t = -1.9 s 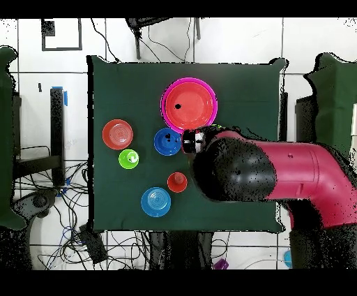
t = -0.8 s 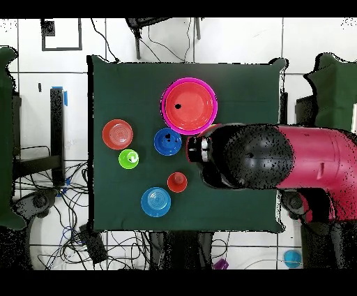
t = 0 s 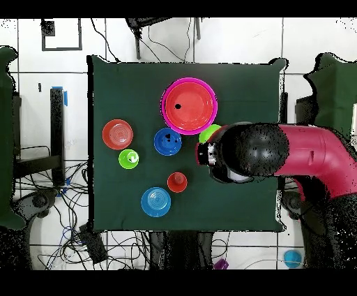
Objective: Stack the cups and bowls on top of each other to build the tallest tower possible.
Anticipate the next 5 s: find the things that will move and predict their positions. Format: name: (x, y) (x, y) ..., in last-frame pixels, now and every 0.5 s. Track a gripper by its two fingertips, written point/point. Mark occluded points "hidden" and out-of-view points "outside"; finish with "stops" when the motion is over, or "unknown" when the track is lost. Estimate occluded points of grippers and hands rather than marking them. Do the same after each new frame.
gripper: (210, 154)/(224, 153) (209, 159)/(222, 158) (209, 155)/(222, 154) (204, 149)/(216, 148) (202, 149)/(214, 148) (195, 148)/(207, 147) (195, 133)/(207, 132) (205, 115)/(216, 115) (207, 113)/(218, 113) (204, 128)/(217, 128) (215, 146)/(228, 146)

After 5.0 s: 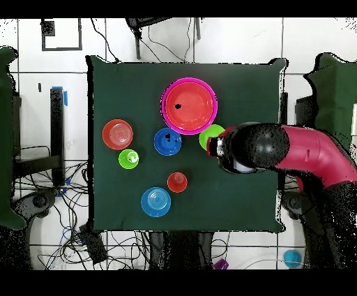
gripper: (215, 146)/(228, 146) (239, 158)/(252, 160) (253, 170)/(266, 173) (242, 166)/(254, 168) (235, 159)/(246, 161) (234, 149)/(245, 150) (232, 139)/(243, 140) (228, 140)/(240, 141) (192, 139)/(205, 139) (161, 139)/(175, 139) (164, 141)/(177, 142)

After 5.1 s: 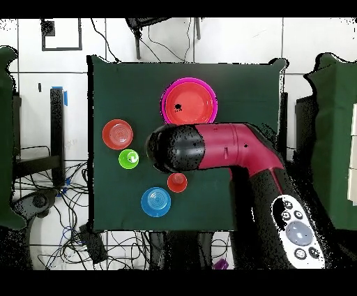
gripper: (167, 141)/(180, 142) (180, 133)/(193, 135) (181, 126)/(192, 128) (180, 121)/(192, 124) (182, 126)/(194, 128) (189, 147)/(202, 150) (195, 161)/(209, 164) (196, 168)/(209, 172) (190, 163)/(202, 166) (185, 166)/(197, 168) (188, 162)/(199, 165)

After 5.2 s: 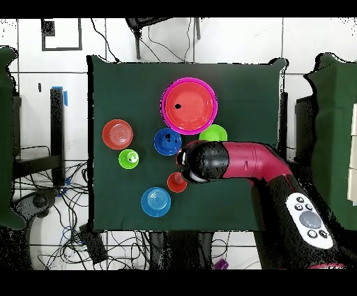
gripper: (187, 155)/(199, 157) (186, 146)/(197, 149) (187, 139)/(198, 142) (187, 135)/(198, 138) (187, 133)/(199, 135) (190, 141)/(203, 144) (203, 148)/(216, 152) (208, 174)/(222, 179) (208, 199)/(223, 204) (207, 205)/(222, 209) (206, 196)/(220, 198)

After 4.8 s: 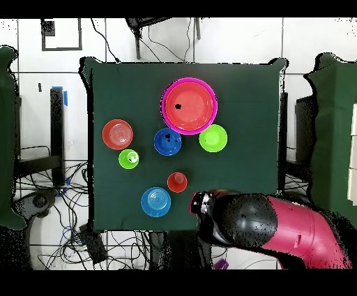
gripper: (206, 200)/(220, 204) (205, 194)/(219, 196) (199, 190)/(211, 191) (192, 181)/(204, 181) (189, 176)/(200, 175) (187, 167)/(198, 167) (187, 168)/(198, 168) (189, 162)/(201, 162) (190, 155)/(201, 155) (171, 153)/(184, 153) (135, 154)/(149, 155)

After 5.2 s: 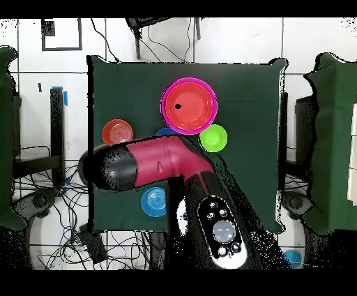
gripper: (122, 159)/(136, 159) (114, 158)/(128, 159) (128, 155)/(142, 157) (138, 157)/(151, 160) (145, 159)/(157, 162) (149, 162)/(160, 164) (145, 163)/(157, 165) (129, 167)/(140, 169) (123, 168)/(134, 169) (133, 165)/(145, 167) (143, 158)/(154, 161)

